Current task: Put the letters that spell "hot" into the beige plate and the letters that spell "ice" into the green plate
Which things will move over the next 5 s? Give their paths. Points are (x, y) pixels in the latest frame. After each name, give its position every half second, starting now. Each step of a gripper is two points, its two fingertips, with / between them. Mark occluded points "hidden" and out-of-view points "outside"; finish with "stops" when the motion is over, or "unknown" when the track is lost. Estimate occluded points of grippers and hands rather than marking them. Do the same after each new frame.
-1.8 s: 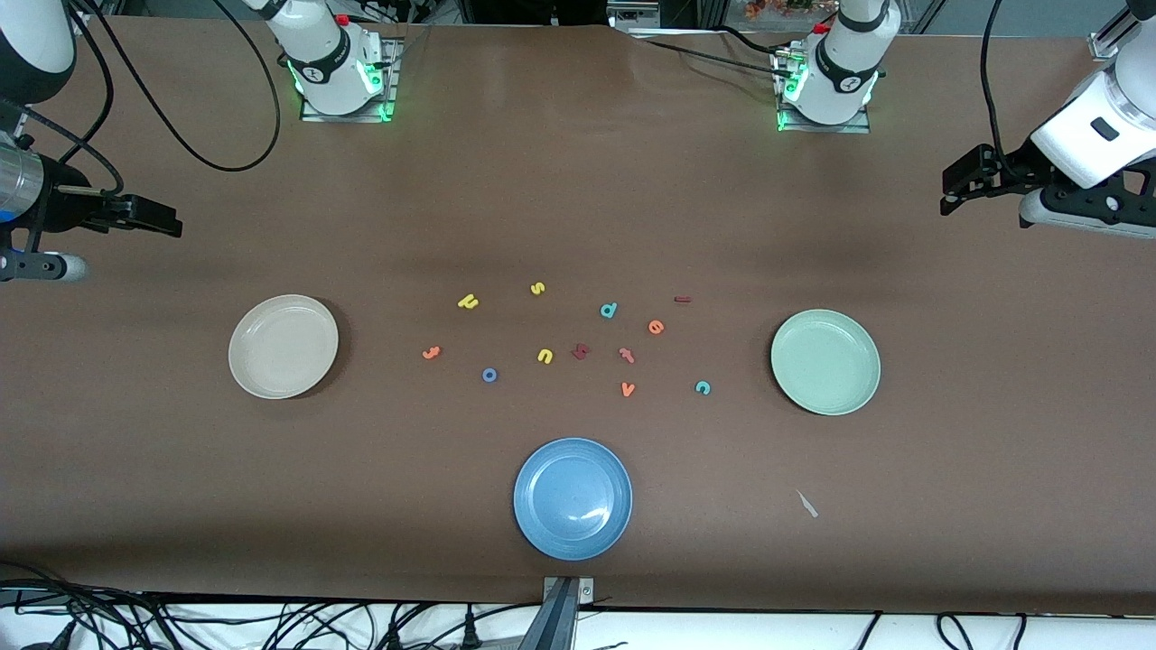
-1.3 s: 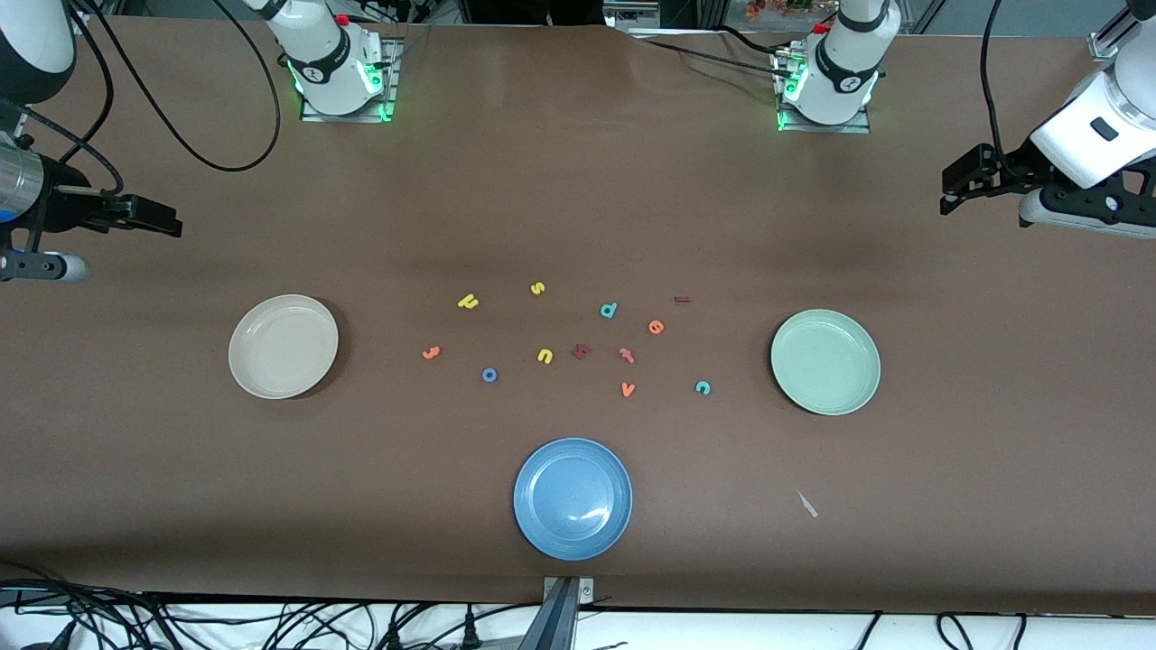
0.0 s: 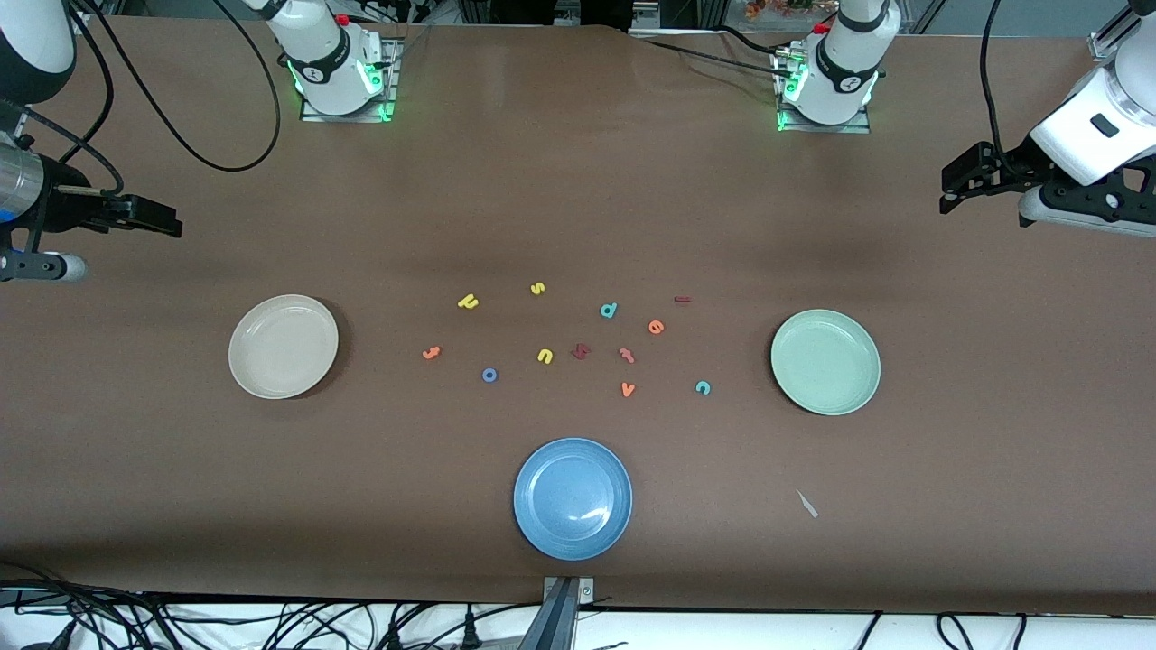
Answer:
robot's left gripper: (944, 207)/(1017, 219) (944, 207)/(1017, 219) (944, 207)/(1017, 219) (934, 205)/(1007, 218) (927, 187)/(997, 200) (855, 225)/(915, 242) (776, 328)/(831, 348) (720, 357)/(769, 379) (703, 380)/(739, 397) (687, 383)/(717, 396) (688, 382)/(717, 396)
robot's right gripper: (112, 226)/(177, 230) (112, 226)/(177, 230) (112, 226)/(177, 230) (112, 226)/(177, 230) (112, 226)/(177, 230) (112, 227)/(177, 230) (117, 230)/(182, 233) (176, 256)/(237, 254) (283, 303)/(336, 313) (372, 337)/(411, 364) (400, 345)/(430, 378)

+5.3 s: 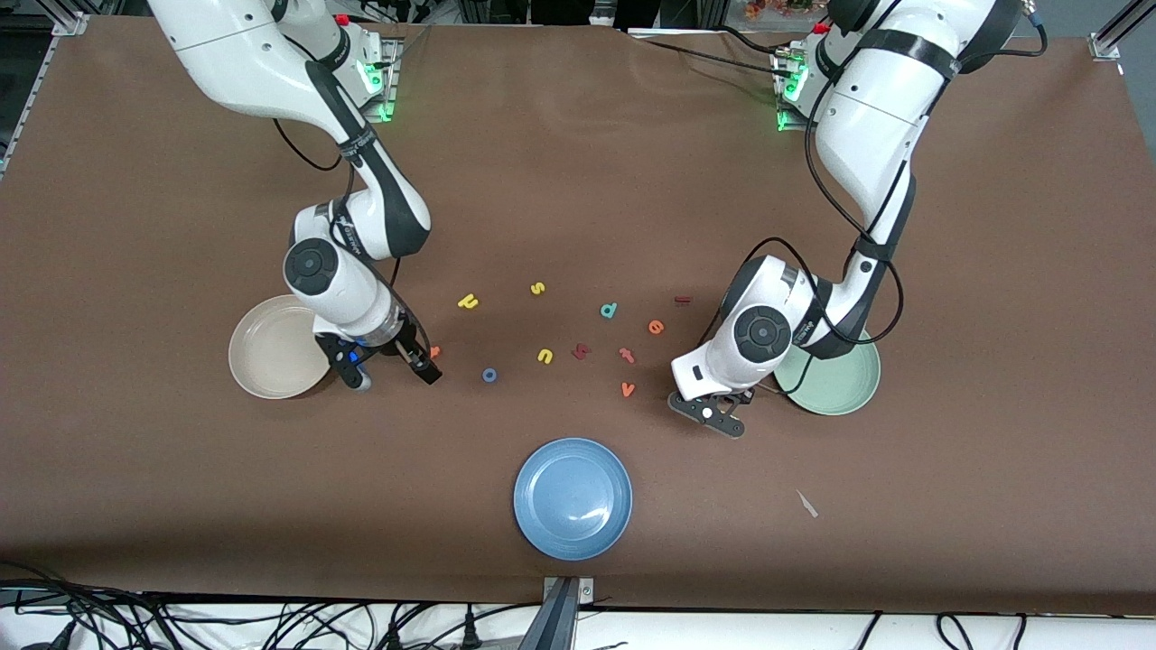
orange letter t: (432, 352) hidden hidden hidden hidden hidden hidden hidden (318, 332) hidden (318, 332)
robot's left gripper: (698, 387)/(710, 393) (716, 370)/(728, 376) (795, 363)/(808, 366) (789, 357)/(814, 365) (707, 334)/(755, 347) (660, 321)/(709, 335) (639, 311)/(686, 327) (629, 311)/(672, 327) (638, 317)/(667, 328) (646, 321)/(662, 326) (648, 322)/(661, 326)
robot's right gripper: (410, 341)/(436, 375) (414, 329)/(439, 364) (415, 326)/(438, 360) (420, 335)/(440, 364) (427, 345)/(437, 359) (426, 343)/(432, 350) (350, 328)/(358, 331) (298, 325)/(307, 326) (296, 318)/(325, 325) (372, 297)/(404, 325) (434, 289)/(457, 323)

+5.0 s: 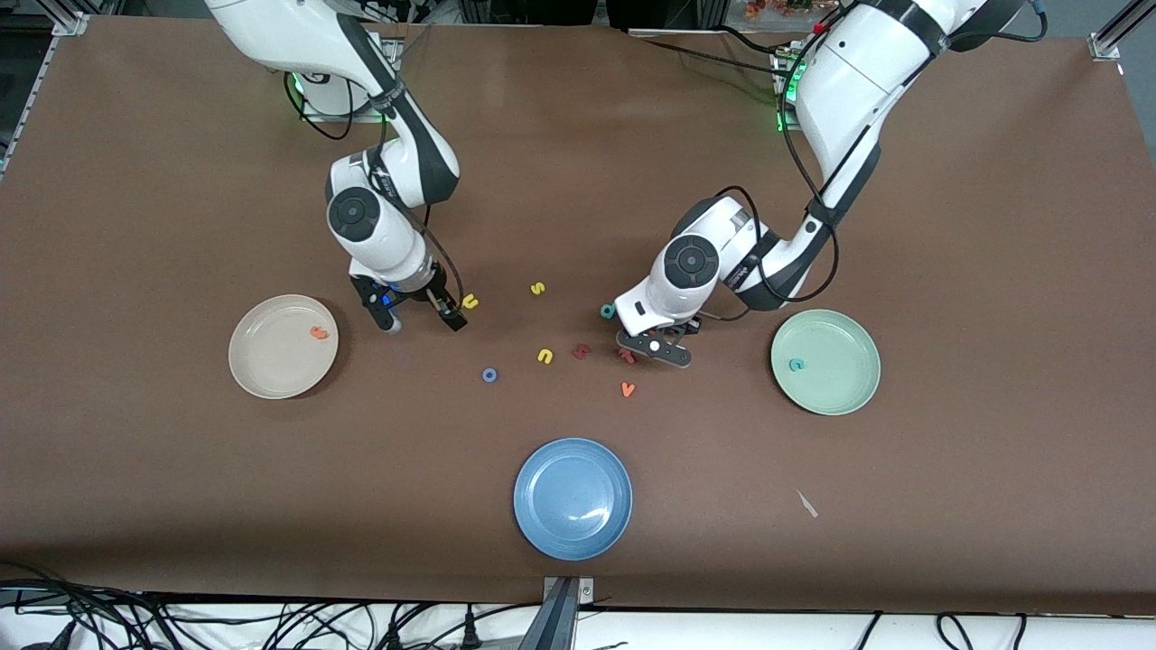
yellow letter h: (468, 302) (468, 302) (468, 302) hidden hidden hidden hidden hidden hidden (296, 327) (296, 327)
robot's left gripper: (650, 323)/(662, 327) (728, 335)/(741, 339) (826, 358)/(839, 364) (801, 350)/(839, 368) (723, 319)/(771, 330) (672, 286)/(717, 299) (661, 272)/(701, 295) (669, 276)/(699, 309) (681, 285)/(697, 316) (684, 291)/(692, 308) (685, 297)/(686, 301)
robot's right gripper: (437, 288)/(460, 322) (448, 283)/(470, 317) (453, 286)/(472, 316) (460, 293)/(474, 315) (467, 302)/(474, 312) (452, 303)/(460, 312) (355, 312)/(368, 317) (283, 316)/(297, 317) (279, 316)/(319, 319) (363, 319)/(407, 337) (434, 343)/(478, 361)

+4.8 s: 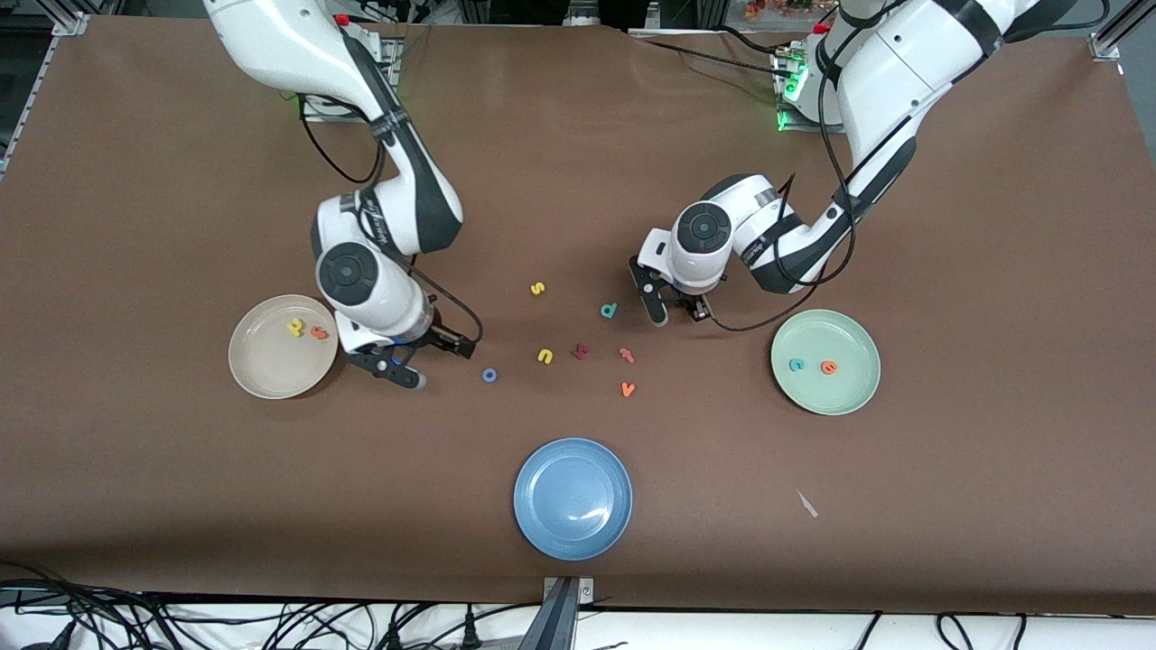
robot's left gripper: (685, 296)/(687, 302) (688, 301)/(690, 306) (707, 313)/(708, 316) (778, 336)/(779, 339) (828, 340)/(834, 354) (849, 322)/(875, 369) (912, 318)/(956, 369) (876, 260)/(924, 307) (880, 234)/(942, 270) (898, 239)/(969, 261) (907, 224)/(979, 228)
robot's right gripper: (418, 332)/(462, 351) (457, 353)/(502, 368) (467, 359)/(511, 374) (470, 362)/(510, 375) (469, 367)/(500, 377) (472, 368)/(498, 377) (477, 371)/(499, 379) (481, 373)/(499, 379) (483, 374)/(496, 378) (483, 372)/(495, 377) (425, 380)/(439, 383)

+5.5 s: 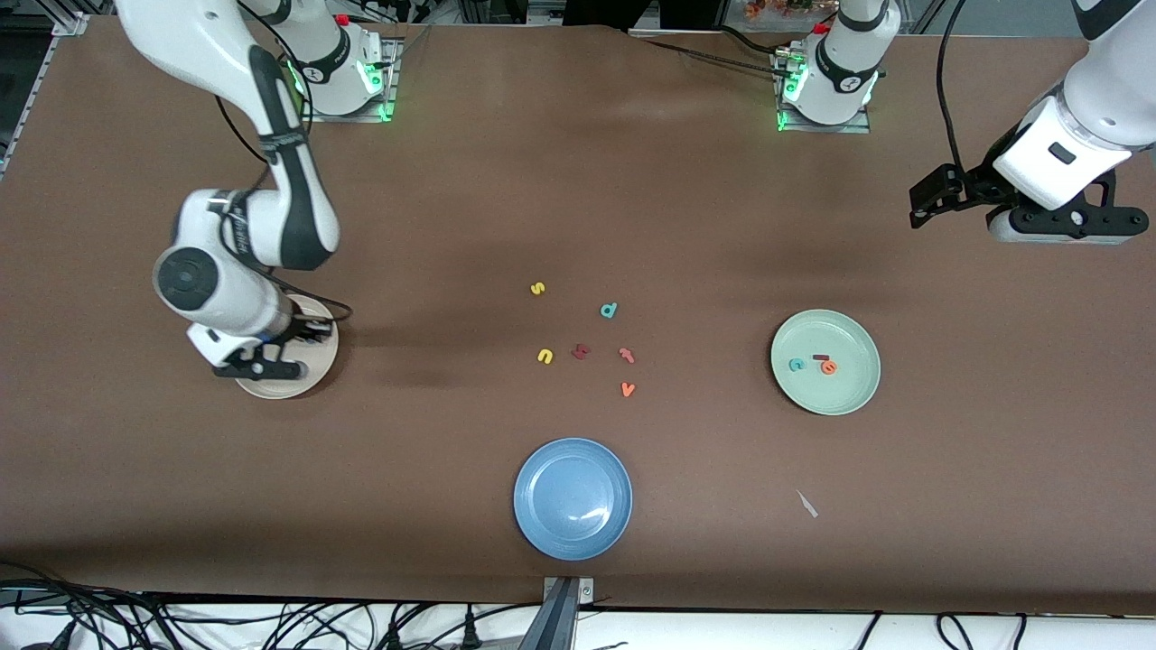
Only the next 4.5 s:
robot's right gripper: (304, 337)/(319, 338) (273, 322)/(299, 323) (262, 317)/(312, 323) (291, 309)/(342, 319) (227, 307)/(283, 313) (126, 253)/(194, 255) (116, 232)/(186, 231) stops

